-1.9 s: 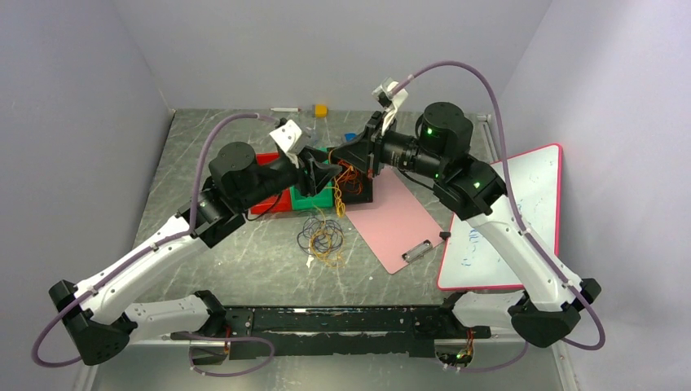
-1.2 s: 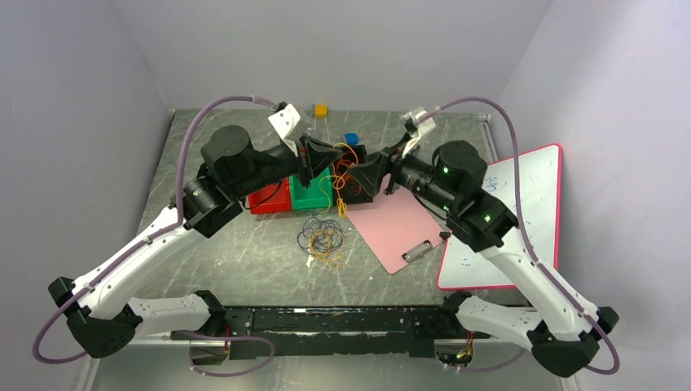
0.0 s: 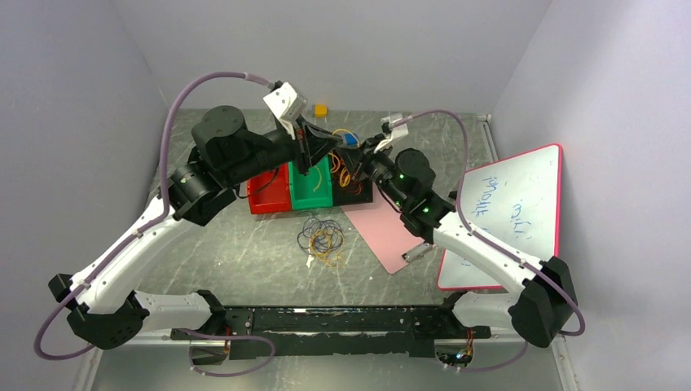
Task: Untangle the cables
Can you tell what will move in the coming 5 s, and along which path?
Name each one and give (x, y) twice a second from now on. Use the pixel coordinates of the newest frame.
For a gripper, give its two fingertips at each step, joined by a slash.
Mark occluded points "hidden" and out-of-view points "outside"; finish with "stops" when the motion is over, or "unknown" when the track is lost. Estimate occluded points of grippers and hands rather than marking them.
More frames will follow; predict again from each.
yellow cable: (337, 165) (332, 168) (328, 162) (301, 162) (279, 169) (270, 174) (272, 175) (291, 162) (301, 151) (303, 156) (310, 166)
robot's left gripper: (342, 139)/(342, 139) (331, 126)/(331, 126) (318, 121)/(318, 121) (275, 72)/(276, 72) (287, 76)/(287, 76) (301, 93)/(301, 93) (297, 108)/(297, 108) (297, 99)/(297, 99) (300, 78)/(300, 78) (311, 85)/(311, 85) (323, 126)/(323, 126)
robot's right gripper: (338, 147)/(339, 147) (352, 169)/(352, 169) (360, 192)/(362, 191) (370, 214)/(372, 214) (371, 213)/(374, 213) (372, 202)/(382, 201) (374, 204)/(385, 202) (374, 208)/(385, 206) (372, 209)/(384, 207) stops

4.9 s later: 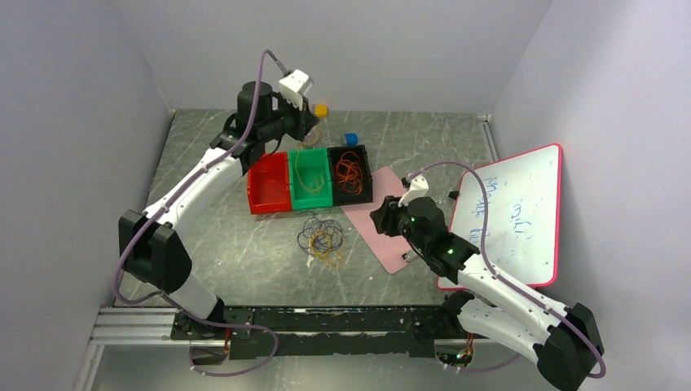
yellow cable: (310, 165) (313, 175) (315, 180) (312, 180) (307, 177) (308, 175) (310, 177) (311, 181) stops
robot's left gripper: (321, 121)/(321, 121) (327, 140)/(327, 140) (326, 157)/(326, 157) (322, 165)/(322, 165) (313, 148)/(313, 148) (322, 143)/(322, 143) (325, 144)/(325, 144) (306, 167)/(306, 167) (311, 167)/(311, 167) (307, 166)/(313, 167) (301, 151)/(313, 152)

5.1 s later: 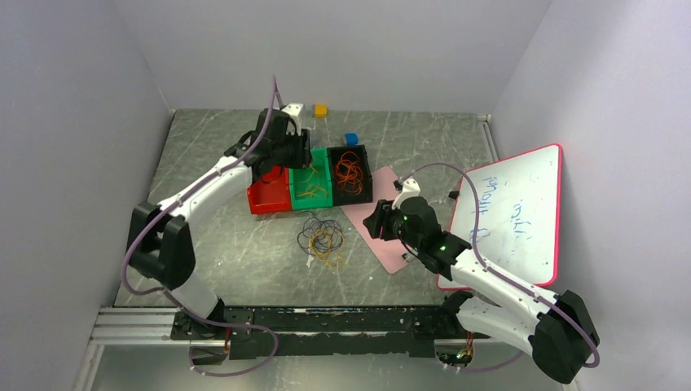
yellow cable: (325, 247) (325, 247) (325, 247) (325, 247) (326, 247) (328, 246) (337, 231) (357, 196) (397, 162) (448, 149) (505, 140)
dark purple cable: (320, 235) (320, 235) (320, 235) (320, 235) (320, 235) (320, 235) (321, 232) (324, 229) (327, 227) stops
robot's left gripper: (301, 159)/(313, 161) (312, 219)/(325, 223) (309, 231)/(326, 235) (311, 237)/(318, 239) (311, 237)/(318, 239) (311, 237)/(319, 239) (314, 233)/(323, 235) (318, 229)/(327, 231) (322, 229)/(325, 229) stops
robot's right gripper: (365, 220)/(377, 219) (353, 225)/(365, 222) (341, 246)/(352, 245) (341, 244)/(347, 243) (337, 242)/(342, 242) (342, 237)/(342, 237) (363, 216)/(363, 216) (389, 172)/(389, 172) (430, 134)/(430, 134) (494, 115)/(494, 115) (577, 102)/(577, 102)

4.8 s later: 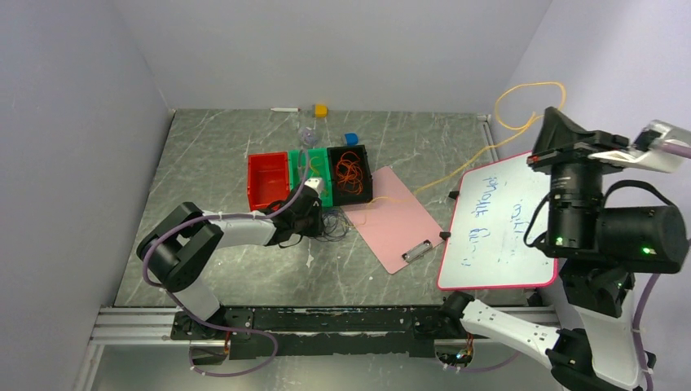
yellow cable: (486, 146) (545, 128) (546, 121) (456, 127) (394, 146) (375, 146) (372, 148) (369, 146) (368, 148) (362, 152) (337, 150)
dark purple cable: (329, 224) (330, 223) (329, 226) (319, 240) stops
robot's left gripper: (324, 229)/(324, 229) (326, 228)/(326, 228) (324, 231)/(324, 231) (305, 224)/(319, 227) (316, 190)/(332, 201) (345, 172)/(357, 192) (357, 174)/(365, 194) (360, 177)/(366, 194) (367, 190)/(369, 193) (358, 188)/(358, 188) (326, 117)/(326, 117)
robot's right gripper: (552, 106)/(552, 106) (608, 93)/(608, 93) (603, 82)/(603, 82) (497, 78)/(497, 78) (416, 103)/(416, 103) (398, 109)/(398, 109) (391, 113)/(391, 113) (389, 113)/(389, 113) (389, 116)/(389, 116) (389, 132)/(389, 132) (370, 164)/(380, 162)

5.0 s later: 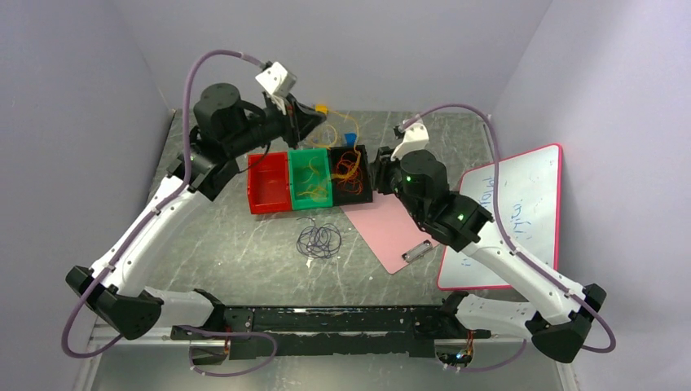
yellow cable: (337, 150) (315, 149) (313, 156) (312, 162) (311, 168) (311, 175) stops
robot's left gripper: (325, 116)/(325, 116) (320, 112)/(320, 112) (316, 127)/(316, 127) (313, 147)/(313, 147) (303, 150)/(303, 150) (307, 163)/(307, 163) (311, 175)/(311, 175) (314, 173)/(314, 173) (313, 180)/(313, 180) (307, 167)/(316, 170) (304, 156)/(315, 158)
robot's right gripper: (370, 164)/(380, 162) (376, 168)/(391, 166) (379, 169)/(394, 168) (375, 174)/(390, 172) (371, 174)/(386, 173) (371, 176)/(386, 174) (370, 178)/(385, 177) (369, 179)/(384, 177) (367, 179)/(382, 178) stops

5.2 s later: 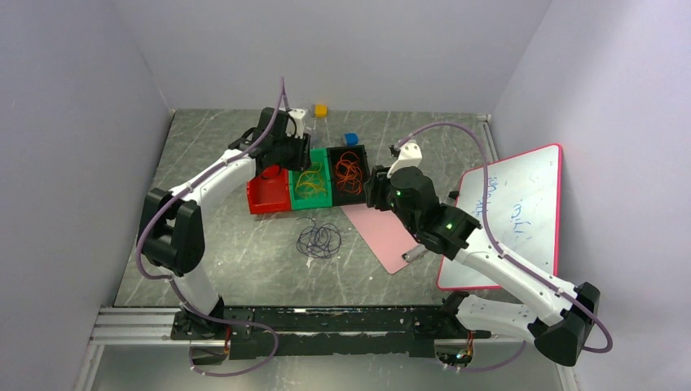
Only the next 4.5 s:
robot's left gripper: (302, 163)/(311, 166) (302, 176)/(308, 178) (304, 180)/(304, 180) (308, 182)/(309, 182) (305, 174)/(311, 176) (301, 162)/(311, 166) (309, 213)/(322, 217) (305, 226)/(320, 230) (314, 232)/(314, 232) (318, 213)/(318, 213)
robot's right gripper: (365, 184)/(380, 182) (365, 184)/(379, 183) (365, 185)/(379, 183) (364, 185)/(379, 183) (364, 187)/(379, 185) (363, 190)/(377, 188) (351, 211)/(364, 208) (346, 218)/(359, 215) stops

